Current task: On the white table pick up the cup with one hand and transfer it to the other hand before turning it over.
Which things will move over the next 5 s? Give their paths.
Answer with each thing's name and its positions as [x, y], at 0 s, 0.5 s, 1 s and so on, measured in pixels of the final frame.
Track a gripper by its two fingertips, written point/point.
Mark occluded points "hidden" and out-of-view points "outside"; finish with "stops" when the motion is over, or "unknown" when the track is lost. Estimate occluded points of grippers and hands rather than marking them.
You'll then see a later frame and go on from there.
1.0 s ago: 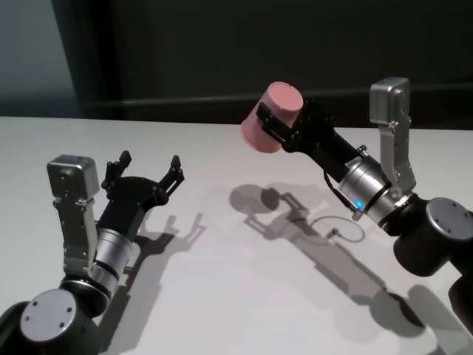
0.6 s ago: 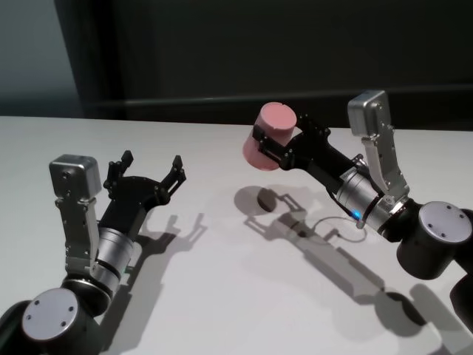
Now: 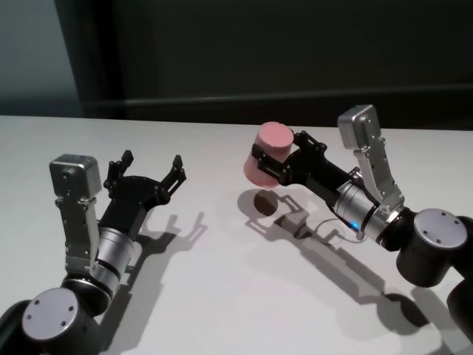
pink cup: [268, 155] [258, 167] [253, 178] [250, 189] [252, 196] [254, 203] stops
robot's right gripper: [253, 145]/[279, 130] [246, 156]/[272, 142] [239, 170]/[264, 156] [237, 179]/[261, 165] [236, 183]/[263, 168] [236, 176]/[268, 160] [258, 147]/[293, 133] [300, 133]/[340, 123] [326, 147]/[368, 141] [338, 161]/[381, 156] [337, 168]/[379, 162]

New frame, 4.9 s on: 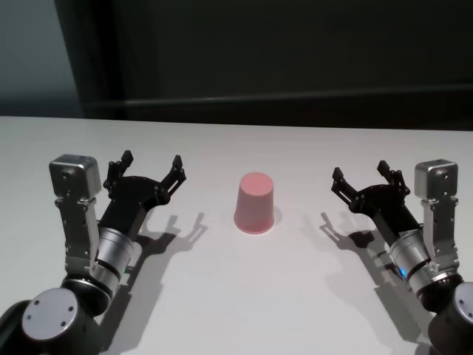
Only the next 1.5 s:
robot's right gripper: [338, 167]/[380, 162] [332, 172]/[374, 166] stops

